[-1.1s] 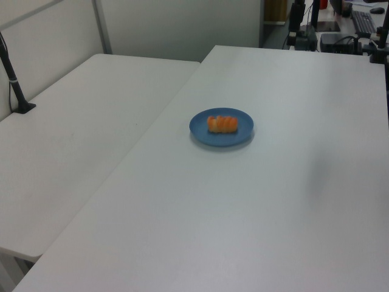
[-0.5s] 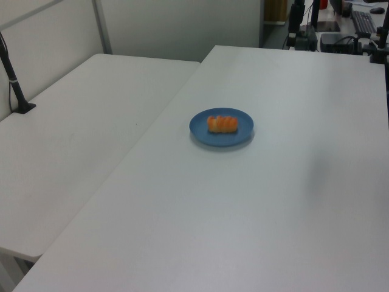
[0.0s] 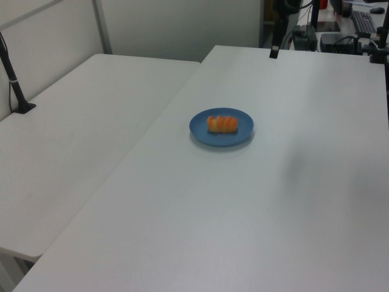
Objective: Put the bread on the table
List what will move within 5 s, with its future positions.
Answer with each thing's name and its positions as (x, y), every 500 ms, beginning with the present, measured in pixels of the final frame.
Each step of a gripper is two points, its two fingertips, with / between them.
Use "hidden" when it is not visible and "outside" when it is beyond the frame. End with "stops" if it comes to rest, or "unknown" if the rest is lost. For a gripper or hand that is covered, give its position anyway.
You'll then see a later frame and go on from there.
golden bread roll: (222, 125) (222, 125) (222, 125) (222, 125) (222, 125) (222, 125) (222, 124) (222, 119) (219, 108) (211, 120) (202, 147)
gripper: (274, 49)/(271, 59) (252, 64)/(249, 75) (238, 87)/(234, 100) (232, 104)/(228, 118) (227, 110)/(224, 124) (227, 112)/(225, 127) (226, 120)/(225, 129) (225, 117)/(224, 124) (223, 101)/(222, 108) (216, 114)/(212, 121) (207, 147)/(204, 155)

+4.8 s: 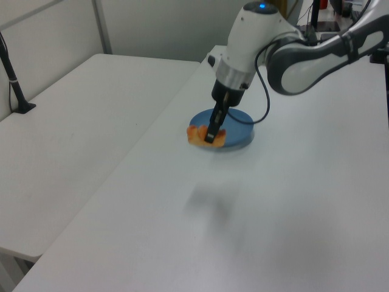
golden bread roll: (206, 136) (196, 164) (187, 188) (183, 197) stops
gripper: (211, 133)/(208, 141) (201, 166)/(197, 175) (191, 185)/(186, 194) (188, 195)/(183, 205) (191, 188)/(182, 208) (192, 154)/(181, 171) (223, 103)/(209, 116) (271, 66)/(258, 77) (298, 51)/(285, 60) (295, 55)/(287, 65) (289, 50)/(283, 58)

